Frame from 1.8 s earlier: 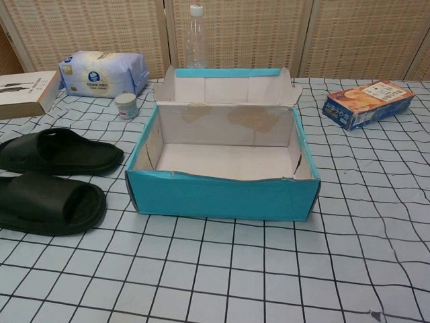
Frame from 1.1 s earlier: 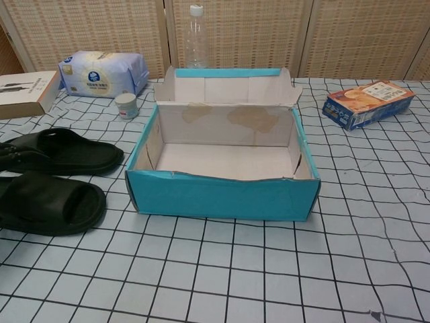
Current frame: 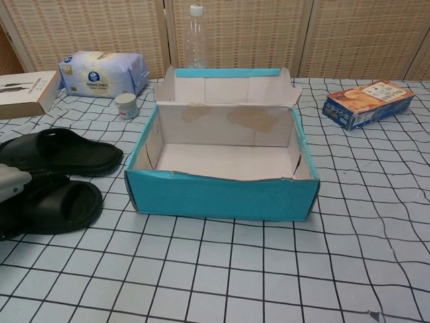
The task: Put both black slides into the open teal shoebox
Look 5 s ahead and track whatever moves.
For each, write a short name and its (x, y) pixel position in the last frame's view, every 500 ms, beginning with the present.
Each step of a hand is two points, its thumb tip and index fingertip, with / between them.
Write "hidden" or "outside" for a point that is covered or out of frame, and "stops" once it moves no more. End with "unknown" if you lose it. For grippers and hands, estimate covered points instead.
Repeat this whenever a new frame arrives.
black slide sandal: (34, 205) (19, 198) (13, 169) (56, 136) (138, 106) (200, 104) (226, 115) (226, 129) (219, 141) (217, 145) (211, 141)
open teal shoebox: (224, 149) (224, 149) (224, 149) (224, 149) (224, 149) (224, 149) (225, 149) (223, 149) (218, 148) (217, 147) (209, 146)
left robot hand: (32, 222)/(70, 180) (12, 204)/(37, 173) (1, 167)/(17, 145) (61, 123)/(72, 106) (163, 79)/(167, 69) (237, 82)/(235, 75) (268, 100)/(263, 94) (266, 114)/(261, 110) (258, 132)/(252, 129) (255, 136)/(246, 131) (248, 131)/(239, 124)

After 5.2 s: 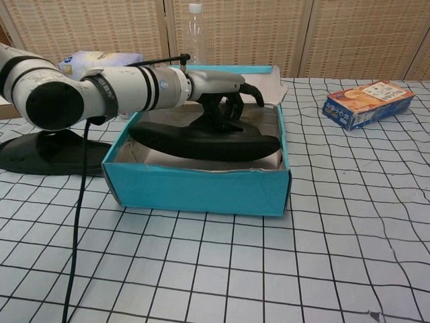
black slide sandal: (206, 139) (205, 138) (200, 132) (207, 141) (207, 143) (205, 144) (205, 152) (211, 154) stops
open teal shoebox: (204, 145) (200, 148) (193, 144) (200, 153) (200, 155) (199, 153) (200, 152) (208, 152) stops
left robot hand: (243, 129)/(234, 122) (242, 132)/(247, 117) (235, 126)/(242, 108) (244, 136)/(251, 117) (245, 139)/(251, 118) (243, 147)/(253, 114) (250, 125)/(271, 86) (248, 91)/(271, 48) (181, 84)/(207, 39) (78, 132)/(106, 87) (25, 167)/(56, 121)
right robot hand: outside outside outside (365, 193)/(300, 114) (308, 192)/(246, 133) (312, 202)/(252, 150) (312, 205)/(258, 154) (314, 196)/(260, 147) (338, 161)/(282, 104) (390, 127)/(333, 47) outside

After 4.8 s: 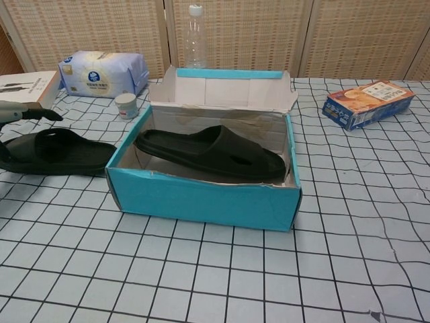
black slide sandal: (57, 153) (57, 153) (58, 154) (59, 139) (68, 95) (110, 68) (179, 92) (205, 129) (198, 139) (181, 154) (176, 170)
left robot hand: (24, 167)/(56, 120) (27, 168)/(54, 124) (34, 171)/(58, 131) (33, 154)/(55, 120) (44, 107)/(62, 76) (81, 79)/(98, 50) (142, 98)/(159, 69) (176, 127)/(191, 97) (173, 136)/(186, 108) (160, 149)/(174, 124) (159, 172)/(171, 148)

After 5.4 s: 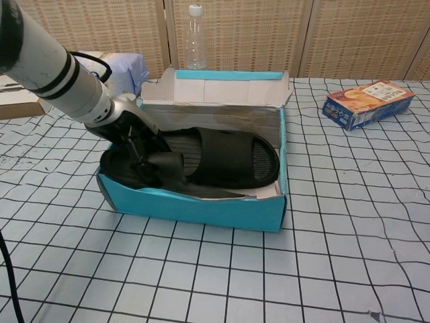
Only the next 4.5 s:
black slide sandal: (205, 157) (215, 154) (227, 151) (231, 150) (231, 150) (231, 150) (231, 150) (239, 148) (245, 145) (245, 145)
black slide sandal: (173, 179) (191, 169) (213, 160) (221, 161) (222, 161) (222, 161) (222, 162) (235, 169) (245, 168) (246, 168)
open teal shoebox: (201, 153) (211, 151) (227, 150) (233, 151) (233, 151) (233, 151) (233, 151) (242, 146) (249, 142) (251, 142)
left robot hand: (160, 186)/(170, 159) (178, 171)/(188, 145) (191, 145)/(204, 132) (171, 92)/(190, 77) (99, 82)/(120, 45) (54, 97)/(76, 51) (48, 101)/(70, 57) (45, 102)/(67, 59) (42, 101)/(64, 57) outside
right robot hand: outside outside outside (429, 161)/(376, 111) (378, 160)/(314, 116) (282, 157)/(228, 139) (209, 162)/(170, 153) (202, 171)/(170, 158) (206, 166)/(174, 149) (301, 145)/(260, 94)

